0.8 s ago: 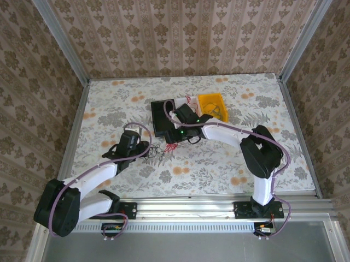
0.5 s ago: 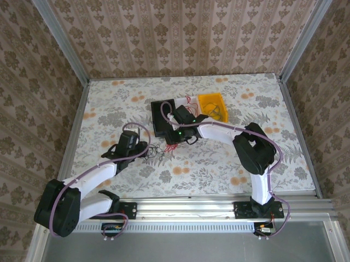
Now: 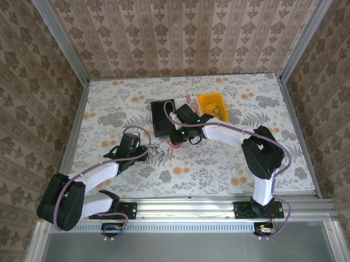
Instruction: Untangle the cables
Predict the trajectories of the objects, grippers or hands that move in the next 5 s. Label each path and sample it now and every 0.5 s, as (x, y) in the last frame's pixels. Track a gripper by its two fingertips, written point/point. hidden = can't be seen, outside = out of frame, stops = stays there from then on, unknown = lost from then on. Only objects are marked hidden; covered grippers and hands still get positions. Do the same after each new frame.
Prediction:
red cable: (174, 145) (187, 115) stops
thin black cable: (156, 152) (156, 152) (156, 152) (156, 152) (162, 150) (186, 147) (200, 141) (222, 139) (232, 132) (208, 109) (171, 94)
thin black cable: (151, 152) (151, 152) (151, 152) (151, 152) (151, 152) (151, 153) (151, 147) (125, 152) (117, 148) (130, 137) (132, 136)
robot's left gripper: (140, 148)/(145, 147) (141, 148)/(146, 148) (141, 148)/(146, 148) (142, 149)/(147, 148) (143, 149)/(145, 148) (142, 149)/(142, 149) (130, 148)/(130, 148) (102, 152)/(102, 152) (111, 146)/(111, 146) (125, 135)/(125, 135) (126, 138)/(126, 138)
robot's right gripper: (169, 137)/(170, 137) (182, 102)/(182, 102) (167, 132)/(174, 129) (158, 155)/(164, 150) (167, 149)/(167, 149) (211, 135)/(211, 135) (231, 137)/(232, 137) (249, 136)/(249, 137) (252, 136)/(252, 136) (213, 87)/(213, 87) (172, 87)/(172, 87)

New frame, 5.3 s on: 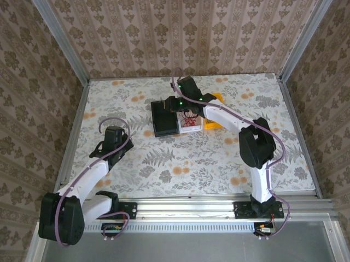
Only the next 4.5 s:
thin black cable: (164, 108) (165, 115) stops
thin black cable: (132, 136) (129, 129) (143, 98) (154, 92) (157, 101) (163, 104) (165, 109) (165, 113) stops
robot's left gripper: (126, 138)/(126, 138) (124, 115)/(124, 115) (134, 80)/(135, 80) (152, 80)/(152, 80) (145, 93)/(145, 93) (160, 99)/(160, 99) (146, 100)/(164, 93) (92, 129)/(111, 120) (96, 129)/(115, 123) (98, 126)/(117, 123)
robot's right gripper: (164, 102)/(166, 102) (170, 103)/(178, 103) (186, 108)/(195, 109) (193, 107)/(201, 108) (198, 108)/(207, 110) (199, 108)/(207, 110) (207, 106)/(216, 108) (239, 117)/(259, 122) (241, 118)/(261, 122) (236, 118)/(255, 119)

